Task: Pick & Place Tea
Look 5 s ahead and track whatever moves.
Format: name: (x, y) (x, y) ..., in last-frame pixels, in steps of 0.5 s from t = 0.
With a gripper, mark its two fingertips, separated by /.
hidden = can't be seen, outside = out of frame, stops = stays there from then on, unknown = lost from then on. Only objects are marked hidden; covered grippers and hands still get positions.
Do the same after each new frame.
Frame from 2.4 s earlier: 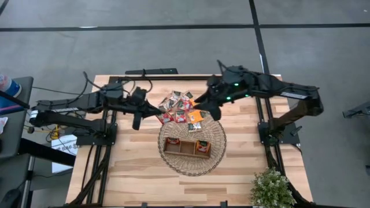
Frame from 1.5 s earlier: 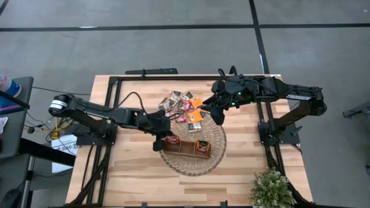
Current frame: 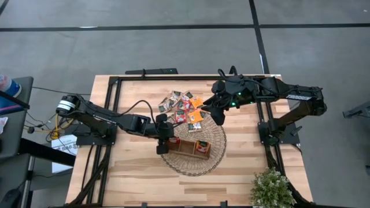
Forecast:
red tea packet: (169, 104) (169, 104) (169, 104) (169, 104) (169, 104) (169, 104) (169, 104) (169, 104) (169, 104) (168, 101) (169, 96)
beige tea packet: (165, 103) (165, 103) (165, 103) (165, 103) (165, 103) (165, 103) (165, 103) (165, 103) (165, 102) (166, 101) (168, 95)
robot's left gripper: (174, 136)/(174, 136) (174, 136)/(174, 137) (175, 133)/(175, 137) (169, 101)/(171, 104) (164, 90)/(166, 91) (162, 94)/(164, 95) (161, 96)/(166, 98) (161, 100)/(167, 102) (165, 102)/(166, 102) (165, 101)/(165, 102) (165, 95)/(165, 95)
robot's right gripper: (201, 109)/(203, 105) (201, 109)/(203, 105) (201, 109)/(203, 105) (200, 108)/(201, 104) (198, 109)/(199, 105) (192, 118)/(193, 114) stops

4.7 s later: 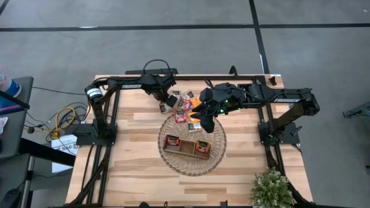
red tea packet: (168, 101) (169, 93) (170, 89) (172, 88) (173, 90) (175, 92) (173, 95) (170, 98) (172, 107) (173, 119) (173, 129)
beige tea packet: (166, 100) (169, 92) (171, 89) (169, 110) (168, 117) (167, 119) (166, 120) (166, 120) hidden hidden (166, 120)
robot's left gripper: (165, 99)/(165, 99) (163, 91)/(163, 91) (165, 87)/(165, 87) (167, 83)/(167, 83) (167, 81)/(167, 81) (173, 86)/(173, 86) (172, 86)/(172, 86) (169, 89)/(169, 89) (172, 102)/(172, 102) (173, 111)/(173, 111) (176, 133)/(176, 133)
robot's right gripper: (191, 116)/(192, 112) (191, 116)/(192, 112) (191, 114)/(192, 109) (190, 111)/(191, 107) (190, 93)/(193, 89) (183, 88)/(186, 83) (177, 97)/(179, 92) (183, 96)/(186, 91) (196, 102)/(199, 95) (202, 121)/(207, 111) (210, 142)/(215, 132)

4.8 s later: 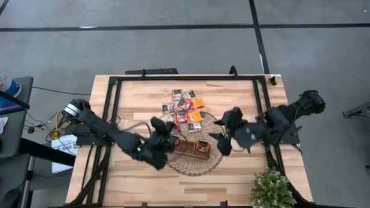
red tea packet: (173, 128) (173, 132) (172, 136) (172, 140) stops
robot's left gripper: (175, 124)/(175, 124) (178, 137)/(178, 137) (175, 142)/(175, 142) (172, 142)/(172, 142) (173, 140)/(173, 140) (174, 135)/(174, 135) (174, 136)/(174, 136) (174, 137)/(174, 137) (173, 138)/(173, 138) (173, 138)/(173, 140) (173, 134)/(173, 138)
robot's right gripper: (209, 134)/(214, 124) (210, 146)/(215, 135) stops

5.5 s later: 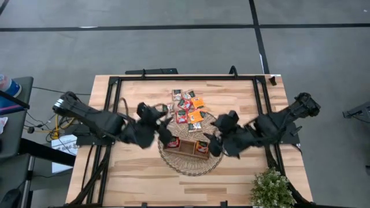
robot's left gripper: (168, 112)/(172, 117) (158, 105)/(162, 109) (153, 104)/(157, 108) (154, 105)/(157, 110) (151, 107)/(155, 111) (158, 100)/(163, 103) (173, 105)/(178, 110) (175, 106)/(179, 114) (179, 109)/(182, 117) stops
robot's right gripper: (204, 133)/(210, 124) (186, 110)/(193, 103) (181, 104)/(188, 101) (178, 111)/(184, 106) (187, 119)/(191, 111) (191, 120)/(197, 111) (194, 135)/(200, 125) (194, 137)/(200, 127) (193, 135)/(200, 126) stops

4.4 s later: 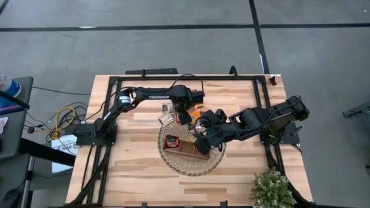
red tea packet: (182, 117) (182, 117) (182, 116) (182, 116) (182, 116) (181, 113) (179, 108) (173, 108) (168, 118) (170, 135) hidden
robot's left gripper: (178, 109)/(181, 116) (179, 108)/(182, 115) (178, 110)/(182, 117) (180, 110)/(182, 115) (181, 110)/(182, 111) (178, 109)/(178, 109) (177, 104)/(177, 105) (171, 104)/(171, 104) (165, 117)/(165, 117) (170, 135)/(170, 135) (172, 140)/(172, 140)
robot's right gripper: (193, 134)/(200, 125) (193, 133)/(199, 124) (193, 132)/(199, 123) (193, 132)/(199, 123) (193, 132)/(199, 122) (193, 132)/(199, 122) (193, 132)/(199, 123) (197, 136)/(203, 126) (201, 138)/(207, 128) (202, 142)/(208, 132) (201, 144)/(208, 134)

